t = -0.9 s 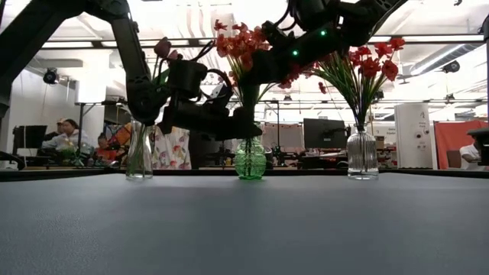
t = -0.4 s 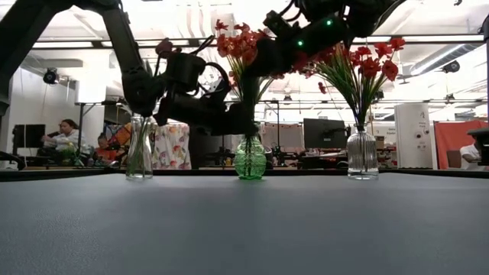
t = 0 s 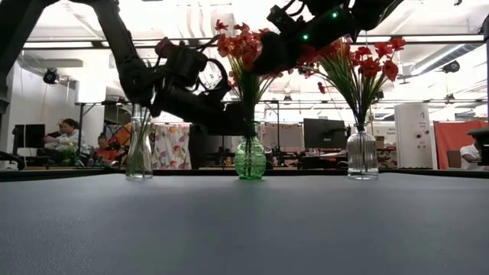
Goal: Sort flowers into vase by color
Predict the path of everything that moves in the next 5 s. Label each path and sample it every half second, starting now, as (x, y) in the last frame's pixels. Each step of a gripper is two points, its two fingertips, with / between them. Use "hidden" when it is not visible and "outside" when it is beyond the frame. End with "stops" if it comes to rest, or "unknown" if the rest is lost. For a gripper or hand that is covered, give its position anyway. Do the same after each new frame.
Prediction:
robot's left gripper: (241, 134)/(254, 135) (236, 126)/(249, 126) (226, 117)/(237, 118) (218, 84)/(226, 82) outside outside outside outside (99, 30)/(99, 30) (118, 73)/(118, 73) (120, 82)/(120, 82)
robot's right gripper: (248, 72)/(255, 73) (255, 52)/(261, 54) (260, 27)/(267, 32) outside outside outside outside outside outside (416, 32)/(397, 41) (413, 35)/(395, 47)

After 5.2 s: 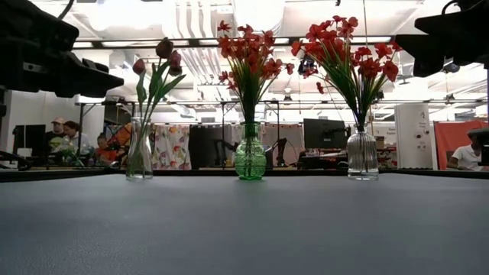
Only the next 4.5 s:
robot's left gripper: (120, 84)/(120, 84) (120, 90)/(120, 90) (121, 96)/(121, 96) stops

